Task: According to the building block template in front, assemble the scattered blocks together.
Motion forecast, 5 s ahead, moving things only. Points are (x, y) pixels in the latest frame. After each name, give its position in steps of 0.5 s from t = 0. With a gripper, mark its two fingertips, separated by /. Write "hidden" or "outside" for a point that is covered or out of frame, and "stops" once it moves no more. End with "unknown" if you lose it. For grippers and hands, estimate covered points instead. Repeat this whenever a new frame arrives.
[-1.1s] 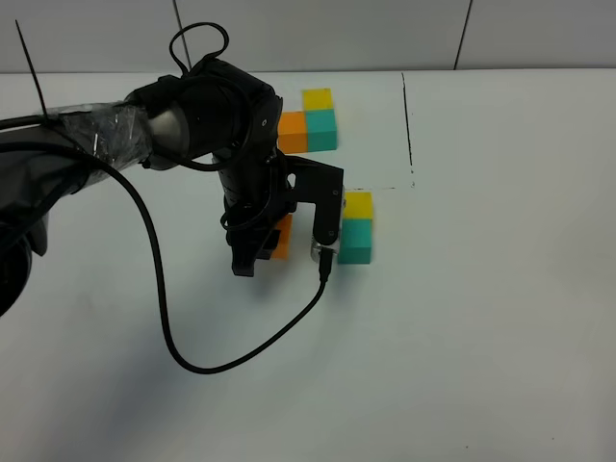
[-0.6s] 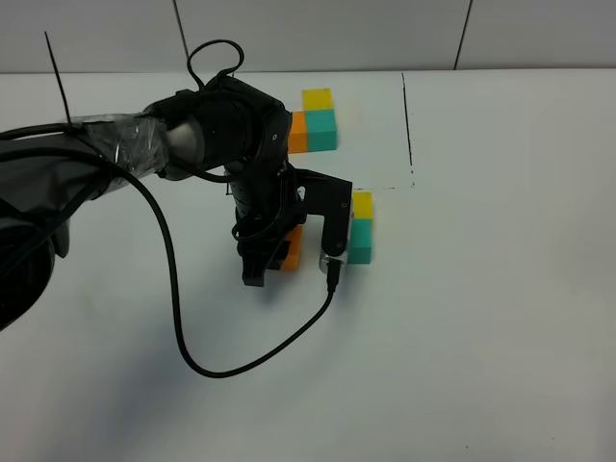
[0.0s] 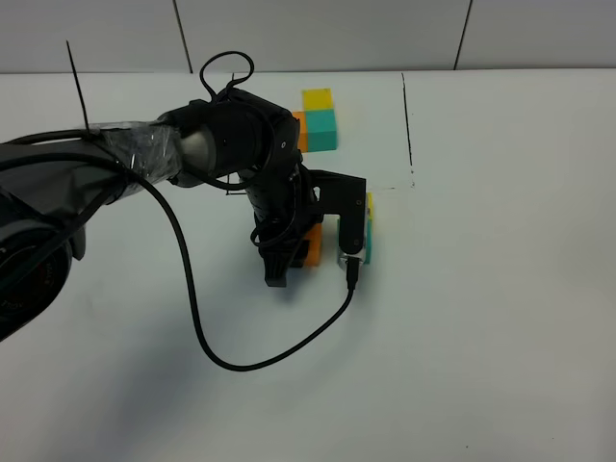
orange block: (304, 244) (312, 241) (314, 240) (314, 240) (315, 239) (318, 239) stops
black robot gripper: (299, 261)/(305, 231) (307, 259)/(312, 229) (309, 258)/(314, 228) (309, 258)/(314, 228) (311, 258)/(315, 228) (313, 258)/(318, 228) (316, 258)/(321, 228) (319, 259)/(323, 229) (318, 260)/(323, 230) (316, 260)/(322, 230) (311, 257)/(319, 206)

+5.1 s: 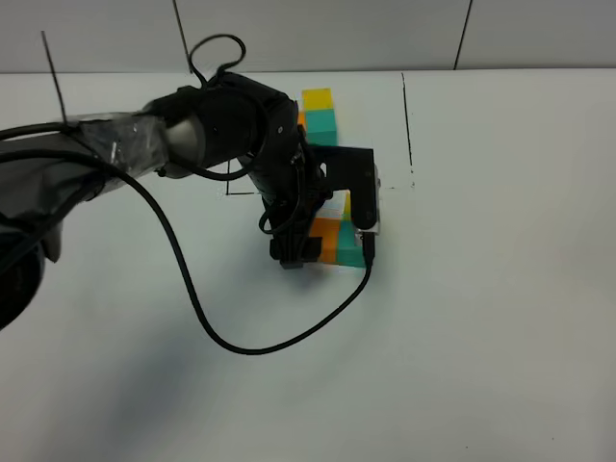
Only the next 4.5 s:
black robot gripper: (310, 256)/(319, 201) (199, 178)/(208, 136) (115, 119)/(123, 87) outside outside outside outside outside outside outside

